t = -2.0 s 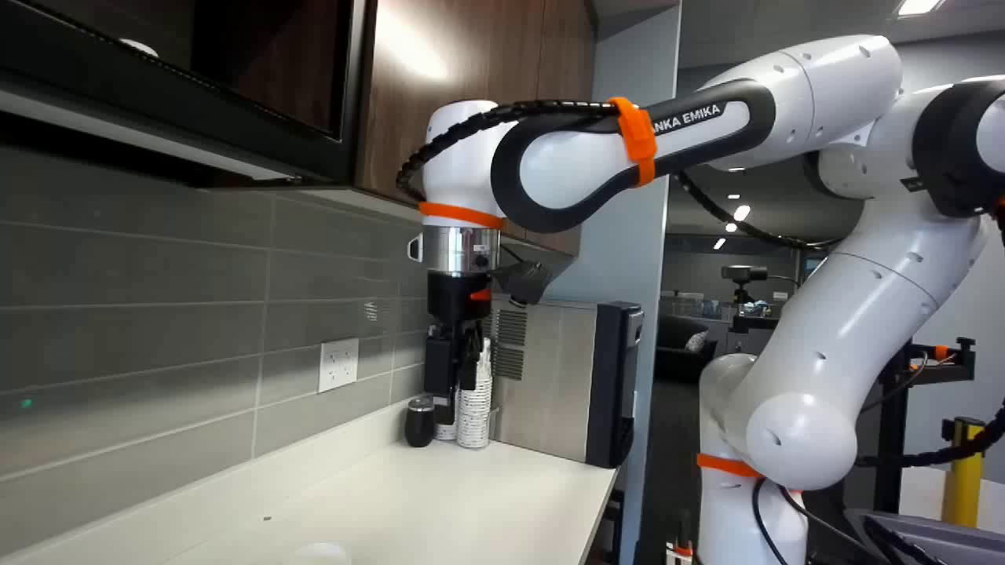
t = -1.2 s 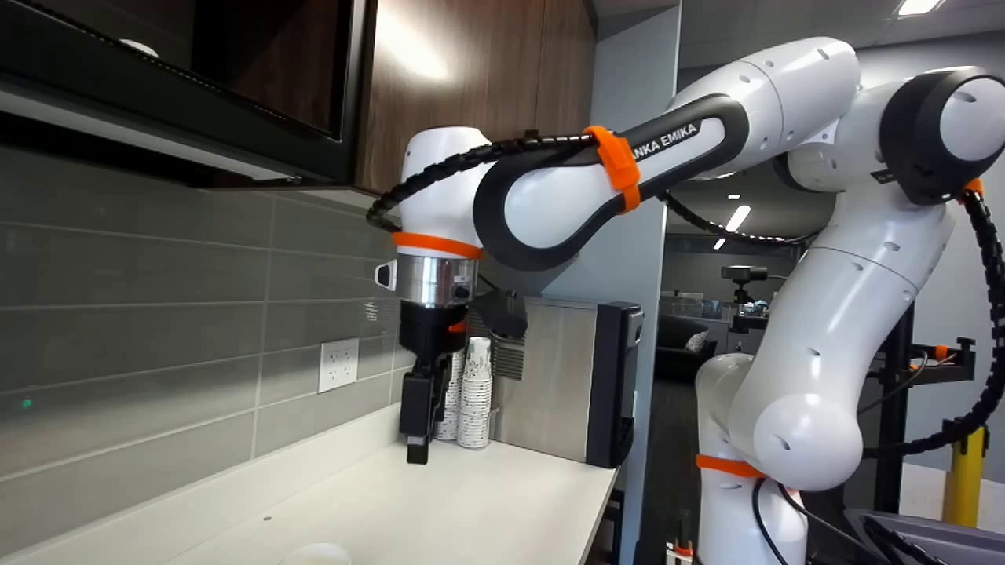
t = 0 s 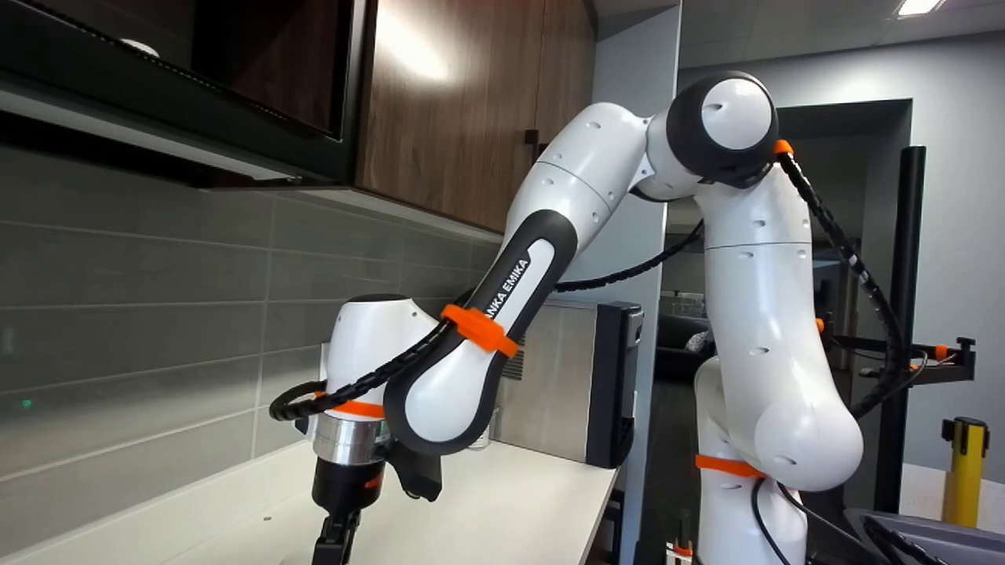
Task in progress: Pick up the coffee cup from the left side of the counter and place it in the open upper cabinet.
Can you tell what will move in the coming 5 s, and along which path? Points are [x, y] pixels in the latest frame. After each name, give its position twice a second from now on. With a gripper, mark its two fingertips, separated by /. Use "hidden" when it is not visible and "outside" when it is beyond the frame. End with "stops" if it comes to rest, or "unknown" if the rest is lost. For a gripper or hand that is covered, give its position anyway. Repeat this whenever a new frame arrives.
patterned paper coffee cup: [317, 562] [317, 562] [318, 562] [318, 563] [347, 531] [399, 471] [452, 410] [468, 284] [460, 115] [438, 101] [411, 67]
gripper: [340, 562]/outside outside outside outside outside [406, 539]/[406, 542] [455, 445]/[456, 448] [511, 250]/[513, 251] [467, 85]/[468, 84] [429, 63]/[429, 61] [419, 37]/[419, 35]

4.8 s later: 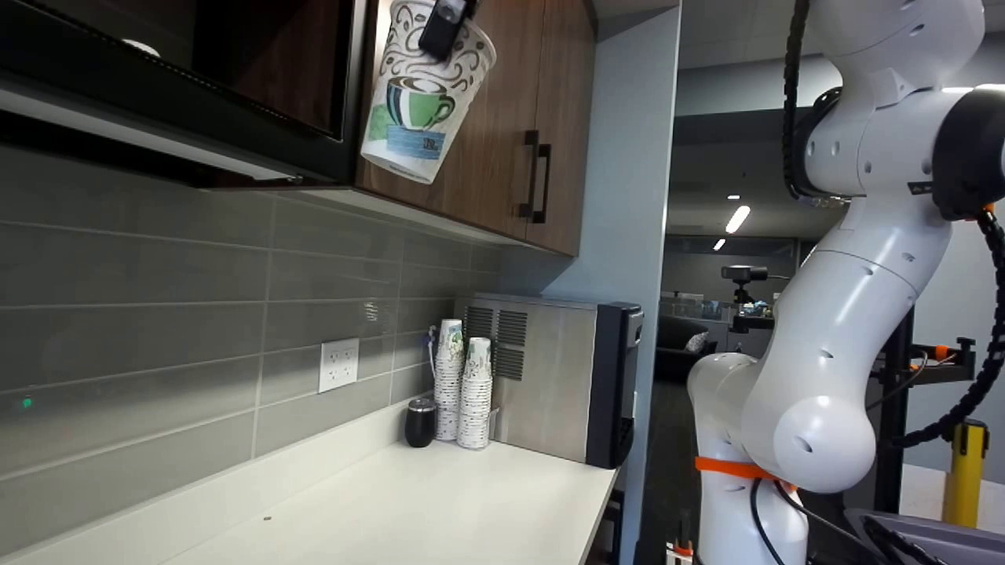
patterned paper coffee cup: [426, 93] [389, 29] [334, 13] [308, 7] [293, 14] [270, 22] [251, 31] [240, 39] stops
gripper: [429, 59]/[429, 58] outside outside outside outside outside outside [234, 14]/[212, 4] [261, 1]/outside outside outside

